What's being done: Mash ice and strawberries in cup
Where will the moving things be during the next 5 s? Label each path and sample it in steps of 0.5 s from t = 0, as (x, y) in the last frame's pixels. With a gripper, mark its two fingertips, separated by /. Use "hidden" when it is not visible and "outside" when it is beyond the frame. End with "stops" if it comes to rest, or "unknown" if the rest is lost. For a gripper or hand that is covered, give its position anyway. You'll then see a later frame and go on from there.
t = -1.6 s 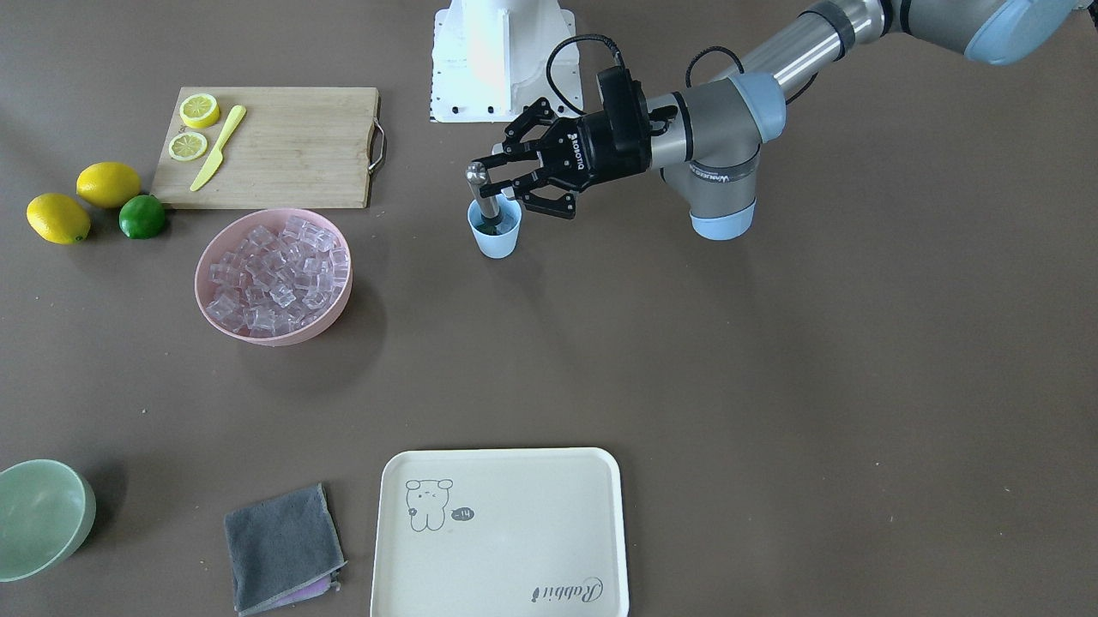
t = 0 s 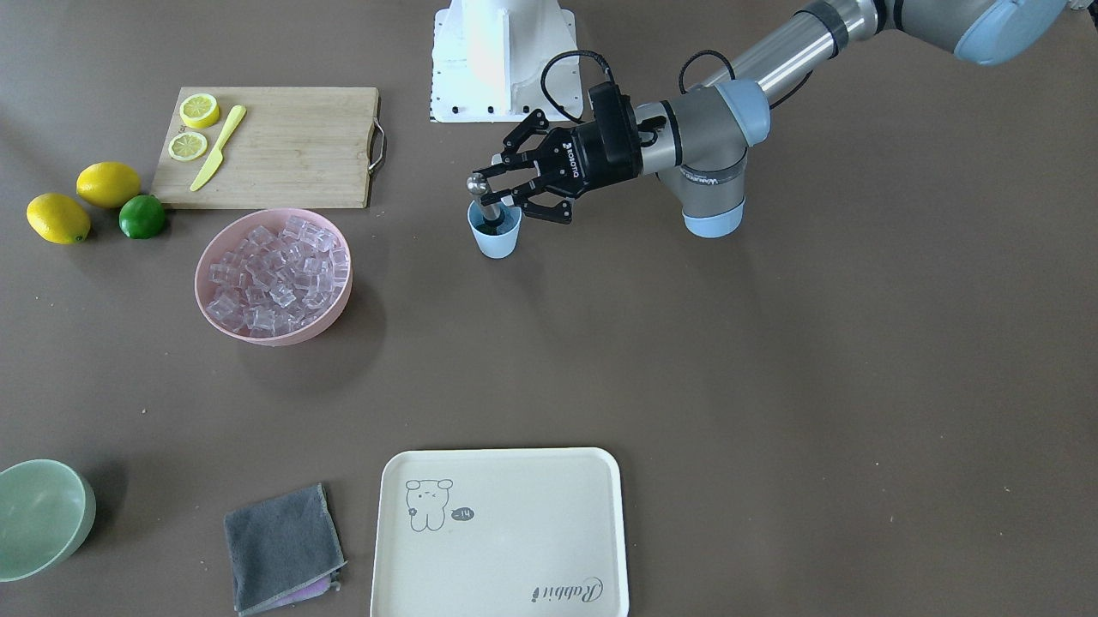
steel muddler with black tip: (486, 204) (486, 200) (487, 196) (490, 203) (494, 213) (491, 213) (494, 215) (638, 245) (783, 274) (922, 295) (1036, 275)
robot's left gripper: (476, 200)/(470, 178) (474, 195)/(468, 173) (478, 194)/(471, 171) (484, 203)/(478, 180) (487, 212)/(480, 190) (480, 209)/(473, 187) (484, 213)/(477, 191) (523, 236)/(513, 212) (723, 313)/(709, 291) (1000, 337)/(986, 323) outside
robot's right gripper: outside outside outside outside outside outside outside outside outside outside (7, 348)/outside

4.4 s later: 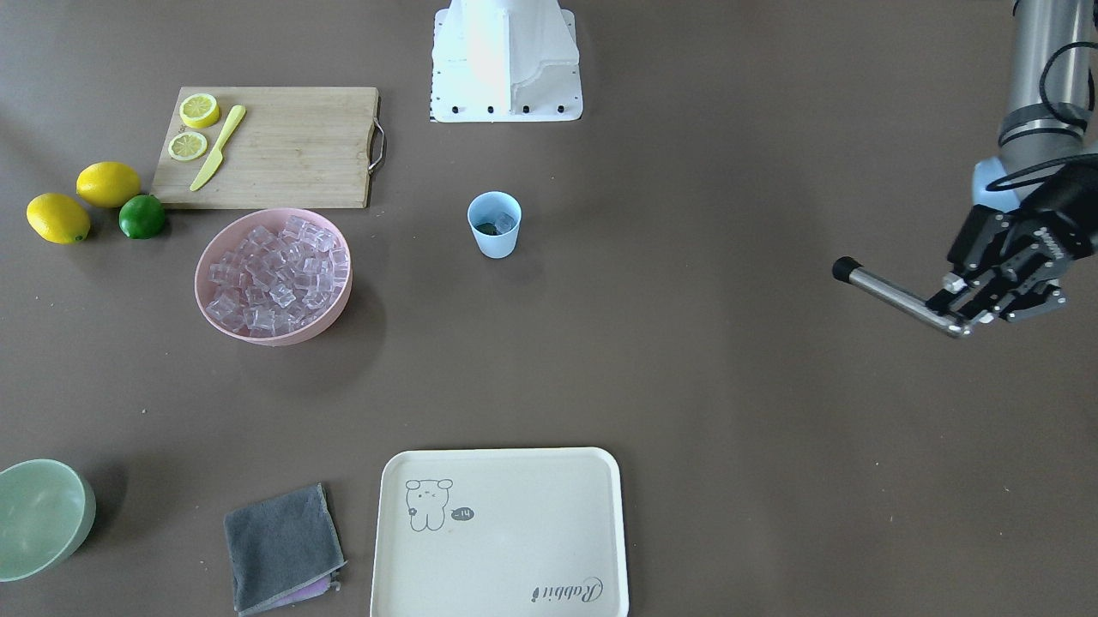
steel muddler with black tip: (901, 298) (1014, 279) (1093, 270) (1088, 286) (1081, 294) (1074, 295) (1066, 296) (1062, 296) stops
robot's left gripper: (951, 337)/(938, 321) outside outside outside outside/(1094, 343) (1091, 351)/(1072, 347) (1083, 346)/(1065, 343) (1087, 340)/(1068, 339) (1094, 339)/(1075, 338) (1087, 338)/(1069, 338) (1083, 338)/(1064, 338)
robot's right gripper: outside outside (23, 347)/outside (13, 351)/outside (9, 356)/outside (8, 364)/outside (1, 370)/outside (0, 369)/outside outside stops

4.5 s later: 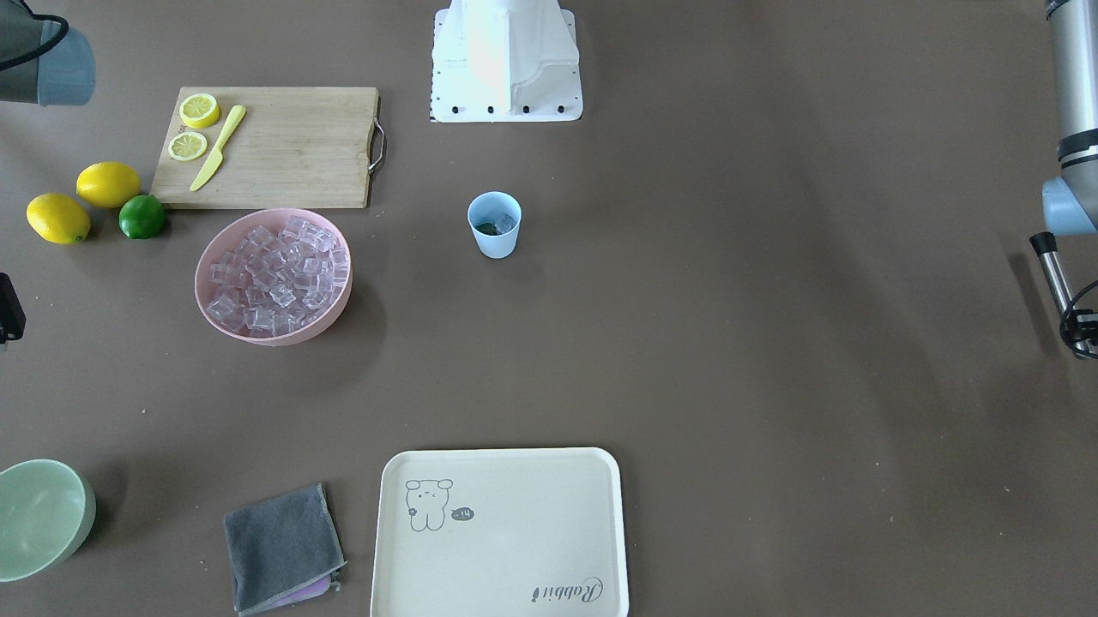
robot's left gripper: (1087, 338)/(1068, 338) (1084, 338)/(1063, 338) outside/(1066, 348) outside outside outside outside outside outside outside outside

